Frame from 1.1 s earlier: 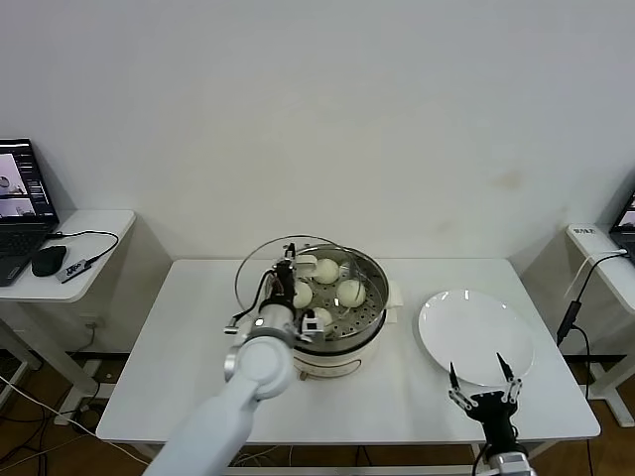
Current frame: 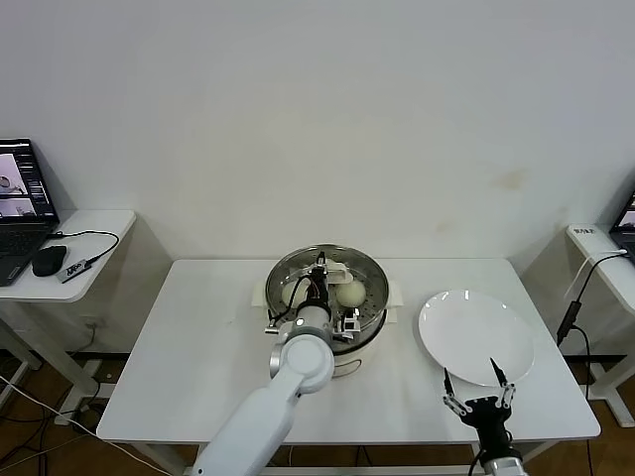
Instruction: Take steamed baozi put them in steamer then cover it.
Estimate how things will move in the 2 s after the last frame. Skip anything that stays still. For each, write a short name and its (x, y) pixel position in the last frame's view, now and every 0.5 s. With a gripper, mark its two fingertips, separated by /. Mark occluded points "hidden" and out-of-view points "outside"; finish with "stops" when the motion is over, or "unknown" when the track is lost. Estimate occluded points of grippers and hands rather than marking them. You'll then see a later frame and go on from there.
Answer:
robot's left gripper: (324, 251)/(325, 254) (323, 247)/(324, 261) (320, 248)/(326, 278) (262, 270)/(291, 298) (196, 334)/(242, 343)
robot's right gripper: (491, 358)/(448, 366) (487, 358)/(444, 367) (486, 358)/(442, 366) (483, 359)/(439, 368) (471, 372)/(429, 385)

